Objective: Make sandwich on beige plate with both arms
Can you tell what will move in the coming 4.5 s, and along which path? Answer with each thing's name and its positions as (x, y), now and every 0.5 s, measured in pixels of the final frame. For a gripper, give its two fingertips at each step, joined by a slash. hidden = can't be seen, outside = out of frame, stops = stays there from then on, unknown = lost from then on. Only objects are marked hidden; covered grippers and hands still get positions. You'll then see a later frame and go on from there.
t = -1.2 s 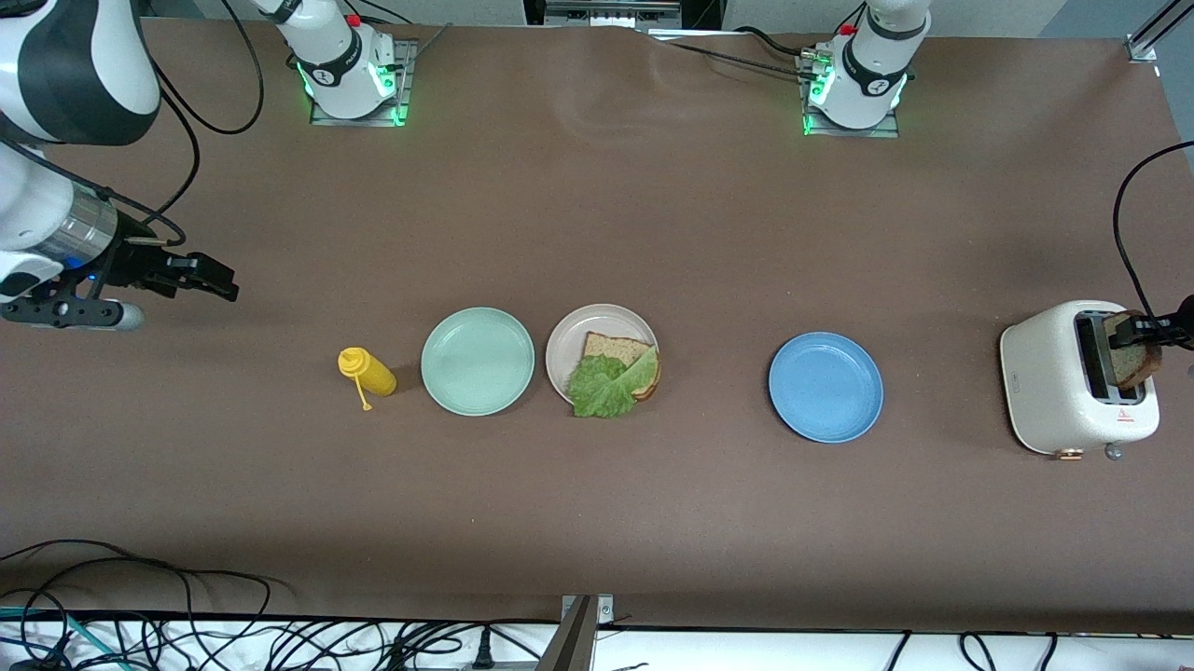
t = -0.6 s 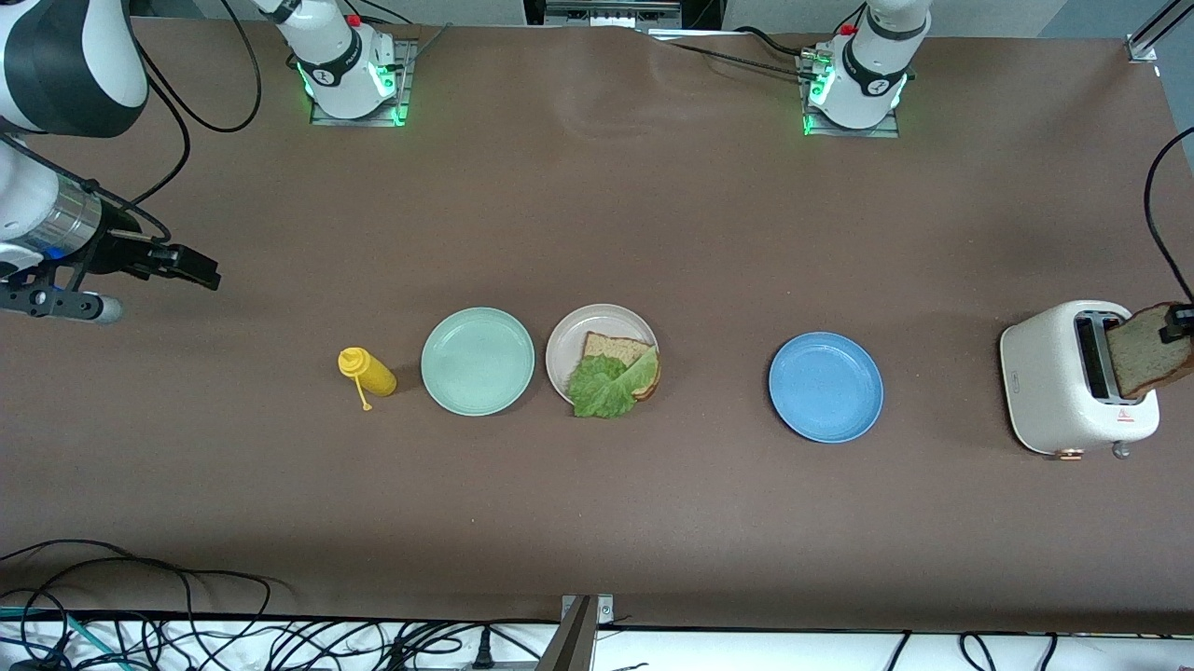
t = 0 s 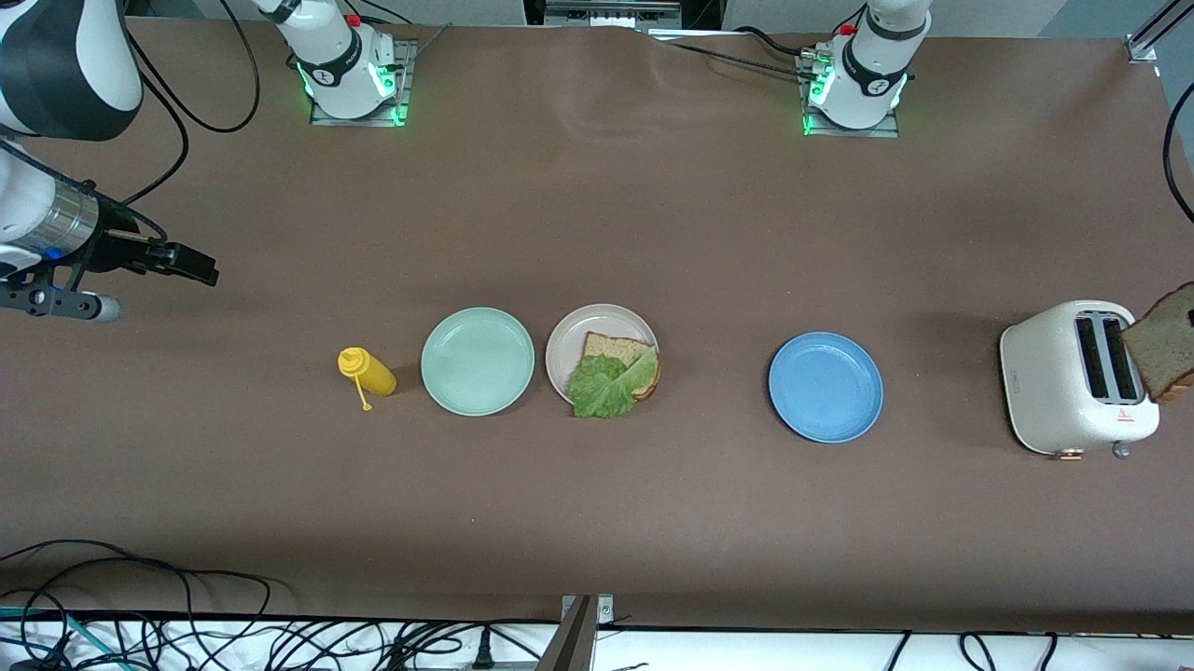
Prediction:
slice of toasted bread: (1170, 341) (972, 353) (766, 360) (646, 352) (604, 343) stops
robot's left gripper: (1192, 320)/outside (981, 333)/(985, 334) (783, 345)/(786, 346) (650, 339)/(653, 340) (612, 330)/(615, 332) (612, 330)/(615, 332) (610, 330)/(616, 333) (610, 342)/(644, 361) (667, 374)/(710, 396) (758, 362)/(815, 378)

